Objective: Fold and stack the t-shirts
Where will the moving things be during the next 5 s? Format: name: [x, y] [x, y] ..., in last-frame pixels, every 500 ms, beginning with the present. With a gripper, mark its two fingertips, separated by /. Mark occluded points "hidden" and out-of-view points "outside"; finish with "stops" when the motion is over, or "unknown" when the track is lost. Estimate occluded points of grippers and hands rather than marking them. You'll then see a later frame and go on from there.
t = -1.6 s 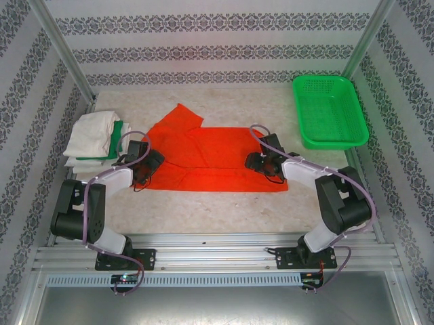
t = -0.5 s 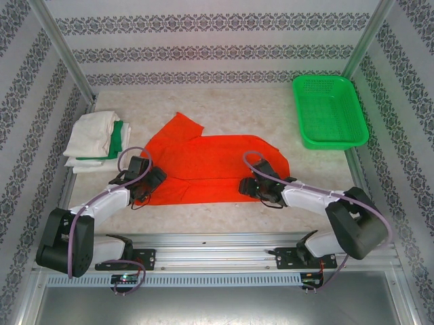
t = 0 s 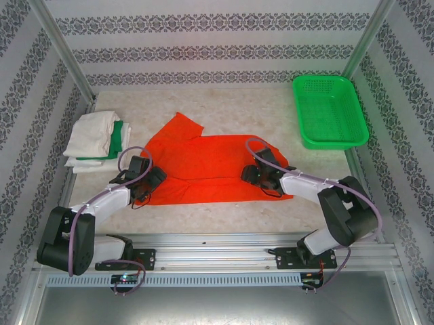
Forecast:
robot's left gripper: [147, 191]/[161, 176] [147, 190]/[161, 176] [148, 167]/[163, 154] [150, 177]/[164, 164] [152, 145]/[168, 133] [161, 133]/[171, 127] [159, 136]/[168, 131] [162, 133]/[163, 132] [163, 136]/[163, 136] stops
robot's right gripper: [246, 175]/[256, 179] [246, 161]/[257, 165] [245, 158]/[255, 162] [251, 173]/[262, 177] [253, 167]/[264, 172] [252, 168]/[263, 172] [253, 172]/[264, 176] [255, 171]/[265, 175] [271, 143]/[280, 149] [262, 145]/[272, 150] [259, 151]/[261, 151]

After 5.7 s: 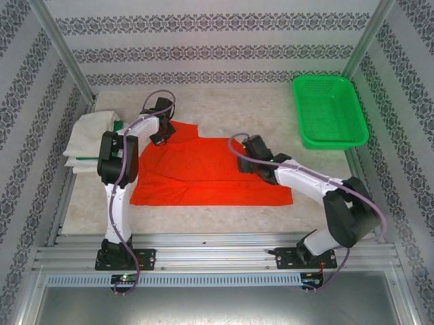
orange-red t-shirt: [205, 170] [205, 170] [205, 170] [206, 170] [211, 167] [213, 164] stops
robot's left gripper: [162, 138]/[162, 138] [162, 139]/[162, 139] [162, 139]/[162, 139] [162, 139]/[162, 139] [162, 139]/[162, 139] [160, 137]/[160, 137] [158, 131]/[158, 131] [158, 127]/[158, 127] [159, 130]/[159, 130] stops
robot's right gripper: [243, 162]/[257, 161] [264, 155]/[272, 158] [260, 154]/[266, 156] [264, 151]/[265, 151] [280, 125]/[280, 125] [283, 113]/[283, 113] [281, 115]/[281, 115] [278, 116]/[288, 120] [267, 122]/[275, 125] [267, 120]/[273, 123] [270, 124]/[270, 124]

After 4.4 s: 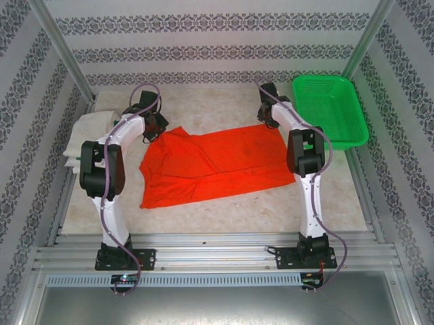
orange-red t-shirt: [214, 164] [214, 163] [215, 163] [216, 165] [217, 170] [218, 176] [218, 178] [218, 178] [218, 178] [218, 178] [219, 169]
robot's left gripper: [160, 131]/[160, 131] [160, 131]/[160, 131] [157, 131]/[157, 131] [154, 134]/[154, 134] [160, 144]/[160, 144] [163, 163]/[163, 163] [163, 182]/[163, 182] [162, 192]/[162, 192] [154, 195]/[162, 187] [161, 188]/[166, 184] [166, 159]/[172, 154]
robot's right gripper: [267, 119]/[273, 122] [270, 124]/[270, 124] [268, 122]/[268, 122] [273, 123]/[273, 123] [280, 132]/[280, 132] [284, 145]/[284, 145] [286, 153]/[286, 153] [287, 161]/[287, 161] [282, 156]/[295, 161] [264, 154]/[274, 157] [265, 167]/[275, 170]

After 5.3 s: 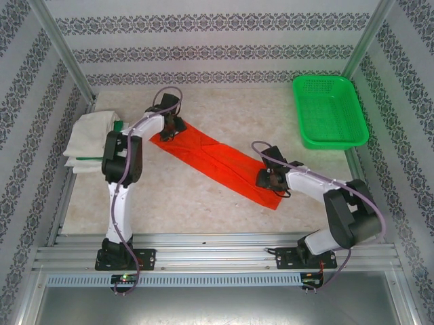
orange-red t-shirt: [220, 162] [220, 159] [220, 159] [218, 158] [216, 154] [216, 154] [217, 156] [218, 159] [213, 160] [204, 158] [204, 158]
robot's left gripper: [169, 137]/[180, 130] [168, 128]/[186, 119] [152, 138]/[172, 125] [133, 164]/[155, 152] [151, 162]/[172, 154] [176, 163]/[197, 158] [163, 144]/[180, 135] [168, 137]/[181, 130] [179, 116]/[191, 109] [178, 116]/[195, 107] [162, 127]/[181, 117]
robot's right gripper: [261, 181]/[272, 184] [253, 177]/[265, 179] [220, 138]/[232, 137] [187, 140]/[197, 140] [213, 127]/[223, 130] [226, 130]/[237, 132] [230, 155]/[240, 156] [228, 167]/[238, 166] [217, 172]/[227, 171] [210, 168]/[221, 166] [215, 185]/[222, 174]

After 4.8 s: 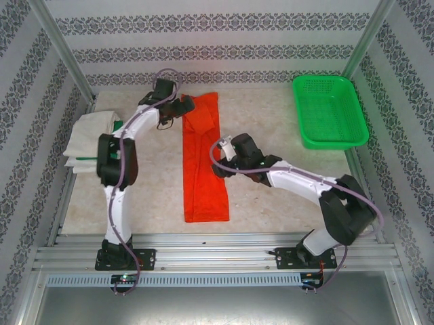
orange-red t-shirt: [204, 158] [204, 158] [204, 159] [204, 160] [203, 158] [203, 151] [202, 144] [201, 141] stops
robot's left gripper: [170, 117]/[189, 107] [154, 156]/[173, 146] [152, 159]/[170, 148] [152, 158]/[170, 147] [151, 159]/[169, 148] [138, 157]/[158, 151] [133, 160]/[156, 160] [134, 159]/[158, 164] stops
robot's right gripper: [214, 166]/[225, 159] [212, 217]/[213, 202] [208, 224]/[207, 212] [204, 221]/[204, 217] [208, 216]/[208, 216] [210, 188]/[210, 188] [205, 167]/[205, 167] [200, 150]/[200, 150] [199, 146]/[199, 146] stops

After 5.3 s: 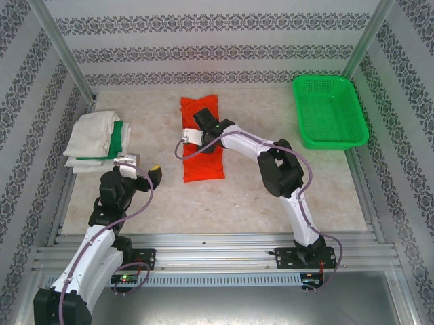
orange-red t-shirt: [201, 139] [201, 139] [201, 139] [201, 139] [205, 144] [214, 155] [219, 160] [219, 161] [220, 162] [223, 164] [226, 165]
robot's left gripper: [133, 161]/[157, 166] [143, 162]/[165, 164] [148, 162]/[169, 161] [148, 161]/[169, 161] [148, 161]/[169, 160] [164, 157]/[185, 153] [189, 157]/[197, 152] [195, 155]/[199, 153] [199, 153]/[199, 153] [206, 162]/[206, 162] [206, 169]/[206, 169]
robot's right gripper: [202, 147]/[204, 140] [205, 139]/[214, 128] [204, 181]/[205, 169] [203, 181]/[203, 171] [206, 177]/[206, 177] [226, 192]/[226, 192] [228, 196]/[228, 195] [228, 197]/[228, 197] [227, 197]/[227, 197] [232, 200]/[232, 200] [230, 182]/[230, 182]

